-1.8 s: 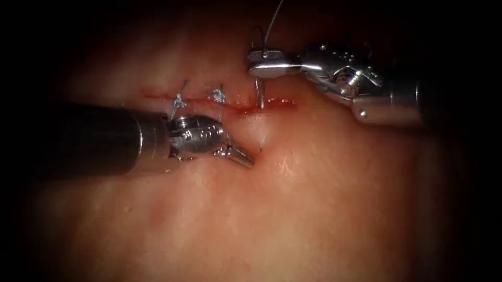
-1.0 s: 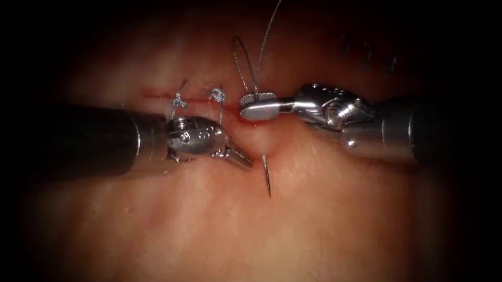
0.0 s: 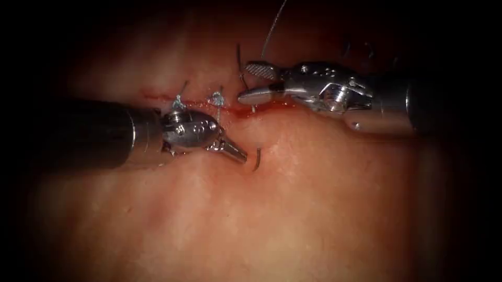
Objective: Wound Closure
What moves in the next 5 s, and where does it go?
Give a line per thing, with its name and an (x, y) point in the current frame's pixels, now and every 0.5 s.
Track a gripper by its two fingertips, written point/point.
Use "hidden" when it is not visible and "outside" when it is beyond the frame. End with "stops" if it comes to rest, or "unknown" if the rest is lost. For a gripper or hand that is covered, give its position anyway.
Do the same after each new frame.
curved suture needle: (251, 122) (251, 122) (251, 122) (253, 127) (257, 129) (260, 125) (261, 122) (262, 121) (263, 126) (266, 153) (264, 162)
long suture thread: (256, 52) (256, 52) (255, 52) (256, 53) (253, 57) (252, 60) (252, 60) (252, 60) (252, 62) (253, 72) (254, 80)
left gripper: (246, 157)/(243, 162) (246, 157)/(243, 162) (246, 158)/(243, 163) (247, 158)/(244, 163) (244, 156)/(241, 162) (244, 145)/(242, 160) (258, 134)/(254, 168) (267, 136)/(263, 170) (275, 148)/(272, 177) (279, 176)/(277, 194) (279, 187)/(277, 197)
right gripper: (246, 67)/(238, 99) (249, 63)/(239, 95) (238, 69)/(231, 97) (240, 79)/(238, 91) (251, 83)/(248, 106) (278, 81)/(272, 112) (297, 79)/(291, 110) (306, 78)/(301, 108) (305, 82)/(300, 112) stops

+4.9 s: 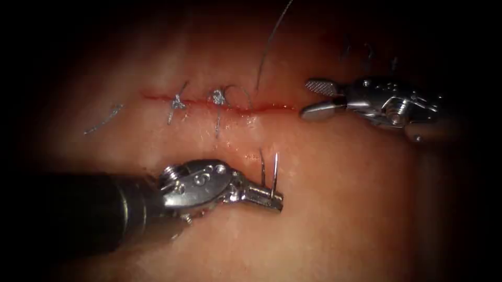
curved suture needle: (268, 174) (248, 115) (230, 89) (215, 84) (199, 79) (194, 79) (195, 83) (196, 88) (184, 89) (168, 86) (151, 81)
long suture thread: (254, 80) (254, 80) (250, 80) (244, 80) (238, 80) (235, 81) (234, 83) (233, 84) (227, 90) (221, 93) (213, 96)
left gripper: (283, 199)/(281, 208) (263, 141)/(262, 154) (246, 115)/(246, 129) (231, 109)/(231, 123) (215, 103)/(215, 117) (210, 104)/(210, 119) (212, 111)/(212, 126) (213, 117)/(214, 133) (201, 119)/(201, 135) (185, 116)/(185, 132) (168, 113)/(167, 128)
right gripper: (306, 85)/(300, 114) (302, 85)/(297, 118) (294, 91)/(289, 125) (284, 101)/(279, 136) (273, 111)/(269, 146) (265, 122)/(261, 151) (257, 133)/(254, 153) (250, 145)/(248, 155) (248, 155)/(247, 170) (252, 158)/(251, 186) (260, 154)/(258, 190)

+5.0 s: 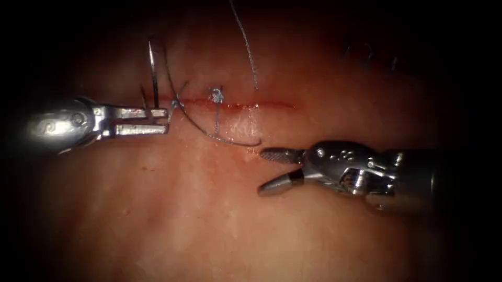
curved suture needle: (151, 81) (151, 84) (151, 86) (149, 87) (143, 84) (131, 80) (128, 82) (131, 84) (134, 89) (142, 98) (166, 118)
long suture thread: (213, 96) (214, 93) (216, 94) (218, 108) (216, 120) (208, 125) (203, 126) (203, 120) (202, 124) (201, 138) (200, 145)
left gripper: (168, 113)/(167, 128) (168, 115)/(167, 131) (168, 117)/(167, 133) (167, 118)/(167, 135) (161, 116)/(161, 132) (149, 111)/(149, 128) (146, 114)/(147, 131) (149, 119)/(149, 136) (152, 124)/(153, 142) (160, 133)/(161, 151) (184, 157)/(184, 173)
right gripper: (260, 154)/(258, 190) (254, 147)/(252, 167) (247, 146)/(246, 154) (237, 173)/(236, 180) (229, 198)/(229, 206) (251, 175)/(251, 203) (258, 139)/(256, 180) (256, 140)/(254, 160) (254, 158)/(253, 166) (281, 141)/(278, 172) (307, 55)/(294, 83)

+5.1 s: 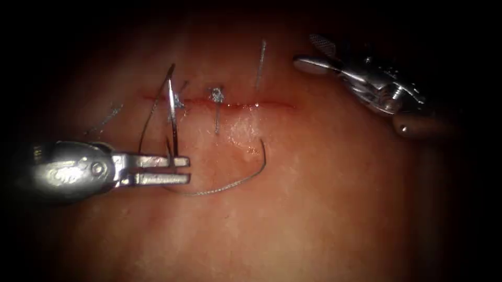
long suture thread: (200, 146) (200, 146) (200, 145) (200, 145) (200, 145) (200, 144) (200, 144) (201, 142) (203, 135) (206, 126) (207, 124)
right gripper: (310, 37)/(294, 62) (271, 43)/(256, 67) (260, 60)/(250, 81) (253, 67)/(250, 73) (258, 54)/(256, 62) (254, 54)/(247, 71) (251, 55)/(246, 68) (254, 50)/(252, 57) (262, 37)/(261, 44) (273, 23)/(271, 30) (275, 20)/(273, 27)

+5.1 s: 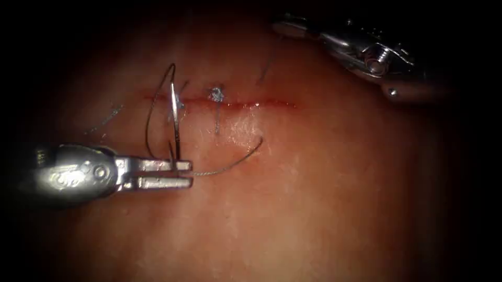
curved suture needle: (175, 127) (174, 128) (144, 108) (104, 147) (77, 194) (72, 204) (72, 204) (72, 204) (72, 205) (53, 193) hidden
long suture thread: (207, 124) (209, 122) (206, 117) (194, 116) (178, 122) (174, 124) (174, 124) (174, 123) (174, 123) (174, 133) (193, 136)
short thread scrap: (105, 120) (105, 120) (105, 120) (105, 120) (105, 120) (105, 120) (105, 120) (105, 121) (106, 122) (103, 122) (124, 125)
left gripper: (191, 166)/(192, 183) (192, 168)/(192, 185) (159, 142)/(159, 163) (93, 120)/(100, 202) outside (63, 164)/(39, 223) (92, 142)/(88, 157) (89, 132)/(95, 145) (76, 127)/(89, 152) (74, 133)/(78, 143) (89, 122)/(90, 129)
right gripper: (275, 20)/(273, 27) (278, 15)/(275, 22) (285, 2)/(268, 27) (317, 17)/(303, 47) (320, 27)/(307, 60) (312, 35)/(300, 69) (303, 41)/(290, 74) (299, 42)/(286, 76) (296, 43)/(283, 77) (294, 44)/(280, 78) (301, 44)/(288, 80)

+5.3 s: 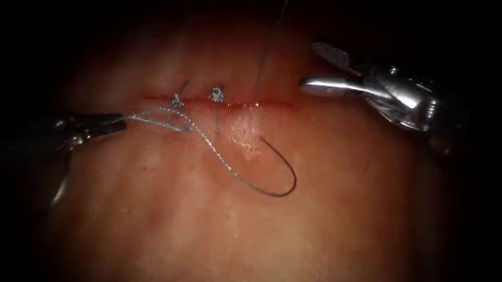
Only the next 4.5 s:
curved suture needle: (49, 184) (90, 181) (142, 162) (170, 180) (164, 190) (147, 155) (155, 142) (160, 144) (168, 159) (176, 162)
long suture thread: (224, 135) (248, 121) (266, 114) (280, 112) (272, 107) (258, 93) (254, 94) (257, 98) (262, 101) (266, 97)
short thread scrap: (165, 125) (228, 107) (270, 102) (271, 141) (262, 168) stops
left gripper: (124, 118)/(125, 126) (187, 97)/(188, 107) (235, 92)/(236, 101) (260, 119)/(261, 128) (264, 125)/(265, 135) (249, 85)/(251, 96) (246, 83)/(248, 92) (246, 92)/(247, 100) (255, 109)/(255, 117) (266, 108)/(267, 117)
right gripper: (312, 45)/(300, 83) (265, 76)/(257, 122) (248, 110)/(245, 131) (249, 100)/(247, 109) (239, 90)/(238, 98) (219, 106)/(217, 114) (216, 117)/(214, 125) (230, 113)/(228, 121) (252, 71)/(239, 98) (275, 47)/(252, 78)

